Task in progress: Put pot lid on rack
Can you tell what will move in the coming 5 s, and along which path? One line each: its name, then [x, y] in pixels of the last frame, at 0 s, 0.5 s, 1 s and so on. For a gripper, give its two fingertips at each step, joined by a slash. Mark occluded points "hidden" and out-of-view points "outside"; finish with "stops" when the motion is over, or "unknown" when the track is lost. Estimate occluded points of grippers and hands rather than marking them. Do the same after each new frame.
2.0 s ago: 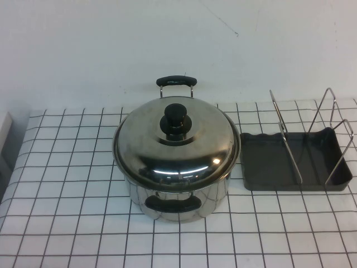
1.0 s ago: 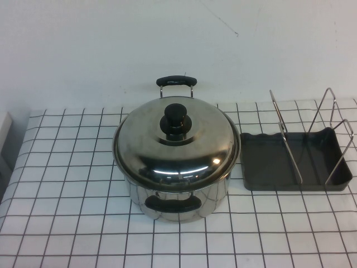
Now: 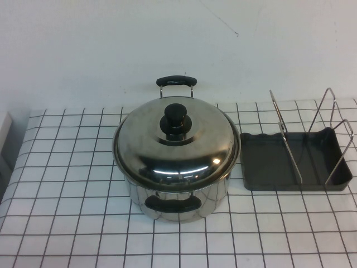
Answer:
robot's left gripper: outside outside outside outside outside [83, 123]/[84, 123] [158, 99]/[181, 112] [173, 86]/[197, 107] [166, 105]/[196, 122] [160, 114]/[190, 128] [164, 110]/[194, 122]

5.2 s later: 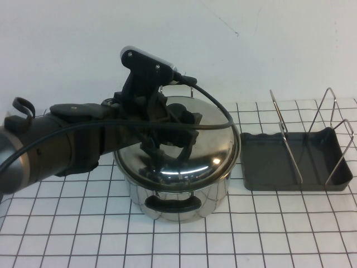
steel pot lid with black knob: [176, 143] [176, 143] [177, 142] [179, 132] [181, 121] [245, 121] [291, 142] [320, 169] [340, 172] hidden hidden
robot's left gripper: [166, 105]/[196, 116] [169, 107]/[188, 114] [169, 110]/[192, 118] [174, 110]/[190, 116] [176, 78]/[193, 85] [236, 53]/[254, 63] [262, 59]/[279, 65] [312, 86]/[335, 97] [308, 78]/[331, 90] [299, 96]/[332, 118] [242, 148]/[243, 149]
robot's right gripper: outside outside outside outside outside outside outside outside outside outside [323, 43]/[324, 43]

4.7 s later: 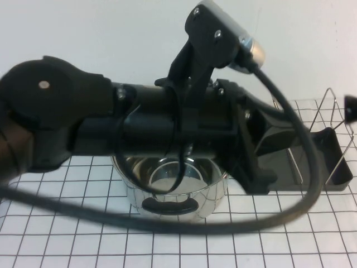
steel pot lid with black knob: hidden hidden [299, 85] [301, 100] [303, 113] [311, 117] stops
robot's left gripper: [292, 122]/[299, 128] [206, 174]/[206, 174] [182, 208]/[182, 208] [188, 199]/[188, 199] [190, 192]/[190, 192] [192, 195]/[192, 195] [186, 194]/[186, 194] [91, 172]/[92, 172] outside [5, 179]/[5, 179] [44, 199]/[44, 199]
robot's right gripper: outside [281, 45]/[282, 45] [299, 51]/[300, 51] [292, 72]/[293, 72] [290, 75]/[302, 82] [301, 80]/[315, 87] [342, 74]/[349, 84] outside outside outside outside

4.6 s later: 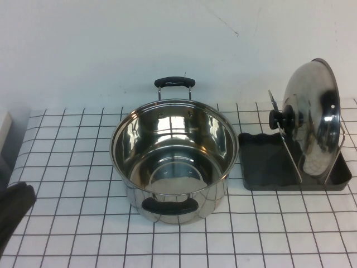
robot's left gripper: [28, 191]/[28, 191] [44, 199]/[44, 199] [44, 199]/[44, 199] [25, 199]/[25, 199] outside outside outside stops

